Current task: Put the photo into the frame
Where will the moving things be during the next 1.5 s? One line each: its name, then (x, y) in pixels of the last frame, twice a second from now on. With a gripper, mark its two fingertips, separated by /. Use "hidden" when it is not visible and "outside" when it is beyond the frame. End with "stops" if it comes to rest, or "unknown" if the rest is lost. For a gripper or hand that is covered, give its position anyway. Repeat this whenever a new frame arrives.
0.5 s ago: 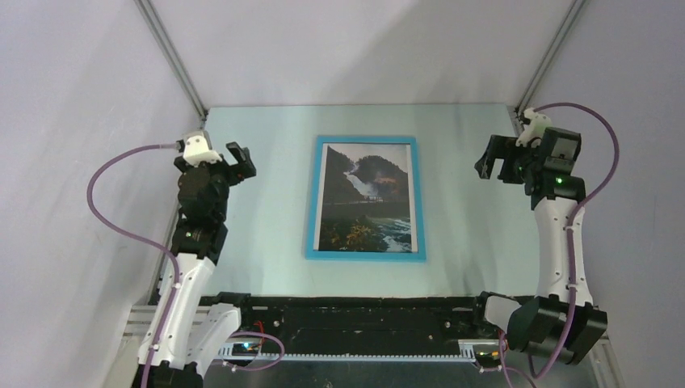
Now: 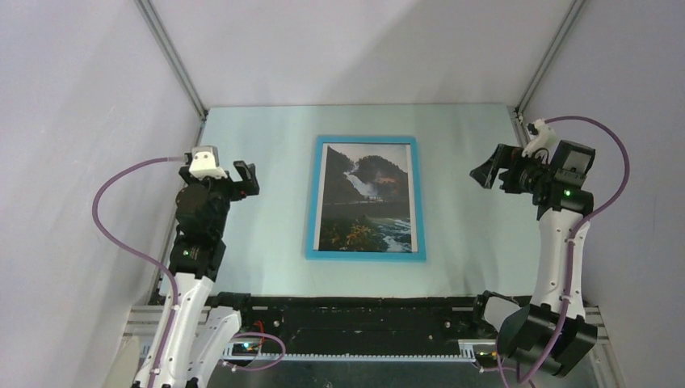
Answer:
robot's left gripper: (217, 168)/(251, 164) (227, 176)/(260, 174) stops

